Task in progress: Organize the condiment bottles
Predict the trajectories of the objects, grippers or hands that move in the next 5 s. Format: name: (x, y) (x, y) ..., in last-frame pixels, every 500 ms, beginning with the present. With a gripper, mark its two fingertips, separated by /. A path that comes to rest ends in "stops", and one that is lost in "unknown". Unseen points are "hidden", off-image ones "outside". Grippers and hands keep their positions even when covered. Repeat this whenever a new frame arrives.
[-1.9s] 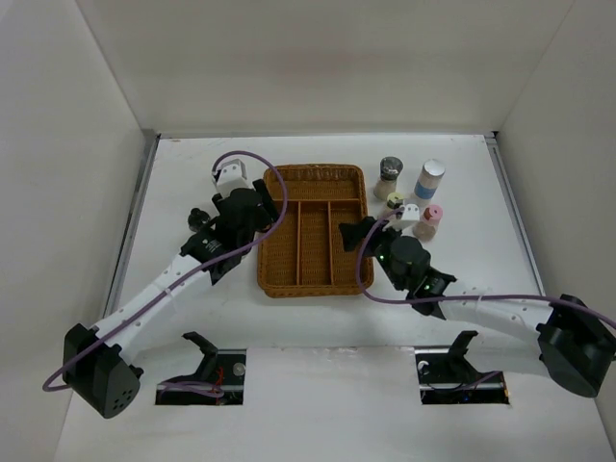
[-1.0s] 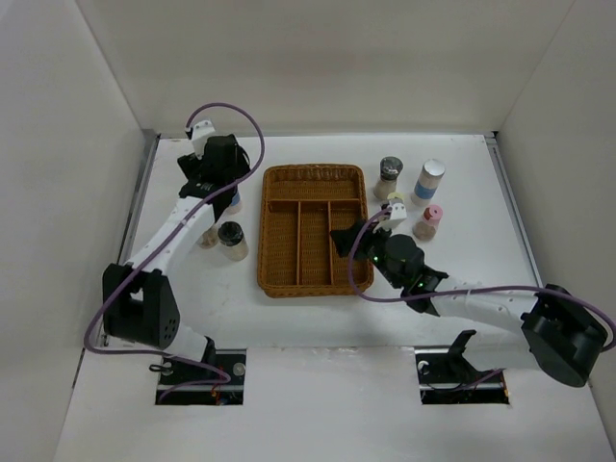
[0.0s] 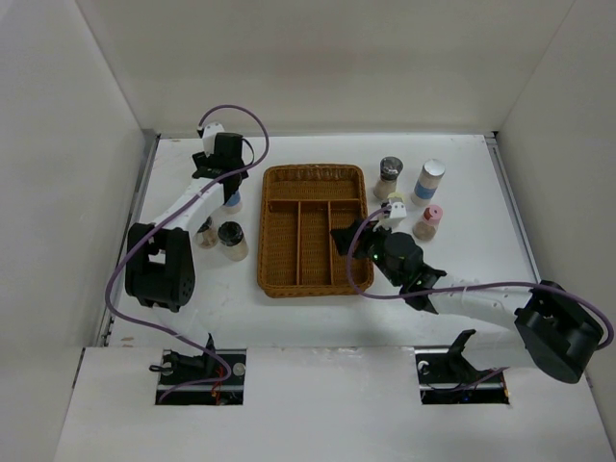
silver-capped bottle with blue label: (229, 192) (244, 152) (278, 160) (285, 174) (288, 179) stops
black-capped jar of white powder: (233, 241) (233, 241) (233, 241) (233, 241) (233, 241) (233, 241) hidden hidden hidden (281, 215) (281, 217)
robot's left gripper: (213, 179)/(233, 172) (220, 139)/(243, 131) (265, 149)/(287, 145) (272, 160)/(297, 157) (256, 161)/(286, 155) (219, 217)/(253, 211) (219, 237)/(251, 231) (218, 233)/(245, 226) (220, 218)/(244, 211) (259, 203)/(283, 200) (267, 208)/(291, 206)

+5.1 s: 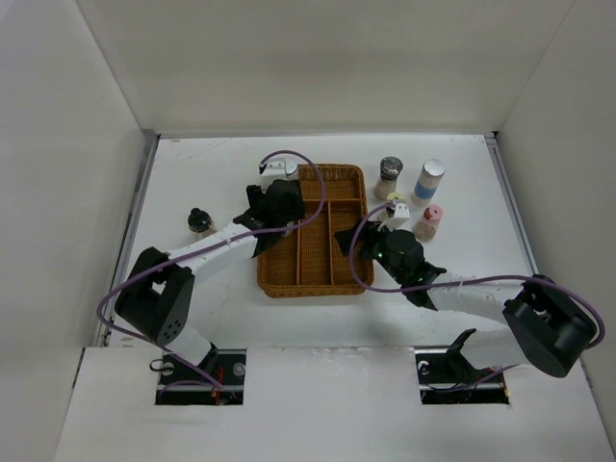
black-capped jar of brown spice: (203, 228) (203, 228) hidden hidden hidden (235, 216) hidden hidden (280, 249) stops
robot's left gripper: (267, 206)/(295, 203) (220, 199)/(252, 187) (187, 225)/(217, 209) (184, 226)/(209, 210) (188, 225)/(208, 213) (235, 217)/(258, 210) (264, 233)/(287, 231) (259, 236)/(293, 235) (217, 215)/(233, 207) (228, 238)/(236, 233) (231, 237)/(241, 229)
robot's right gripper: (336, 233)/(358, 233) (336, 233)/(358, 233) (335, 234)/(357, 234) (334, 234)/(356, 234) (334, 234)/(356, 234) (334, 234)/(356, 234) (334, 234)/(356, 234) (335, 235)/(356, 234) (343, 226)/(347, 226) (377, 183)/(401, 187) (386, 194)/(410, 197)

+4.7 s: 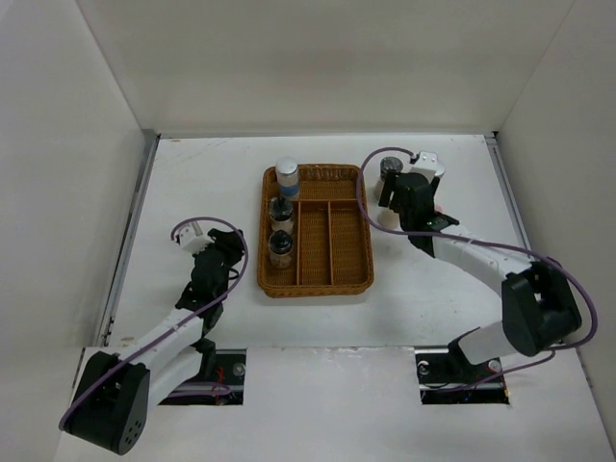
yellow-capped shaker: (392, 211) (392, 211) (360, 207) (319, 206) (312, 218) stops
pink-capped shaker: (428, 222) (428, 222) (428, 222) (428, 222) (428, 222) (428, 222) hidden hidden (334, 218) (320, 239) (314, 257)
robot's right gripper: (388, 190)/(414, 194) (384, 196)/(406, 199) (376, 186)/(394, 187) (311, 196)/(328, 193) (303, 210)/(322, 206) (368, 191)/(392, 194) (424, 205)/(451, 217) (426, 207)/(442, 214) (348, 202)/(367, 200) (303, 237)/(319, 231) (302, 233)/(328, 225)

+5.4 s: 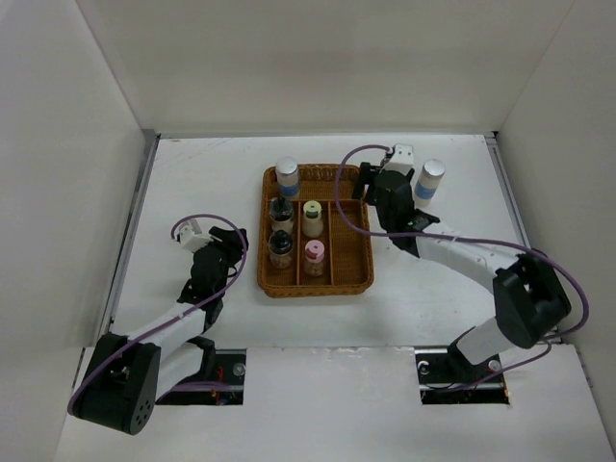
dark-topped salt grinder: hidden hidden (388, 178) (378, 173) (357, 193) (344, 210) stops
silver-capped bottle with blue label: (428, 182) (428, 182) (428, 182) (428, 182) (428, 182) (428, 182) (428, 182) (428, 182) (428, 183) (420, 194) (384, 218)
robot's right gripper: (358, 179)/(385, 181) (376, 160)/(404, 166) (382, 160)/(403, 164) (377, 153)/(400, 156) (340, 182)/(362, 181) (332, 195)/(356, 193) (360, 169)/(388, 171) (427, 163)/(457, 172) (423, 161)/(448, 170) (421, 174)/(442, 180) (369, 208)/(391, 207)

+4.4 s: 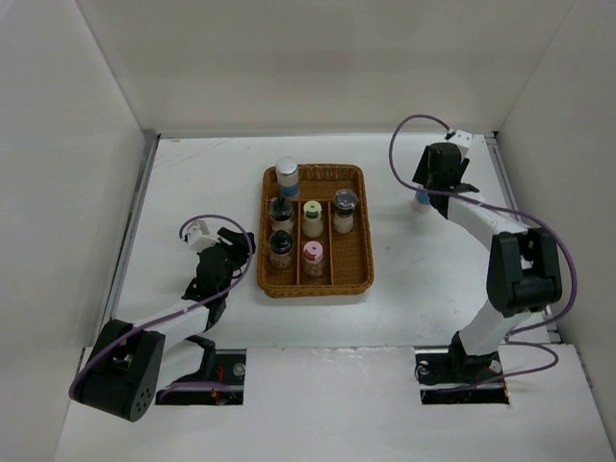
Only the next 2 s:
silver-capped bottle with blue label: (426, 190) (391, 214) (355, 239) (348, 244) (348, 244)
robot's left gripper: (238, 243)/(250, 233) (237, 243)/(250, 232) (235, 239)/(243, 233) (236, 238)/(247, 231) (228, 227)/(231, 225)
robot's right gripper: (423, 171)/(444, 178) (377, 203)/(399, 203) (344, 228)/(365, 223) (333, 233)/(358, 226) (349, 221)/(380, 218)

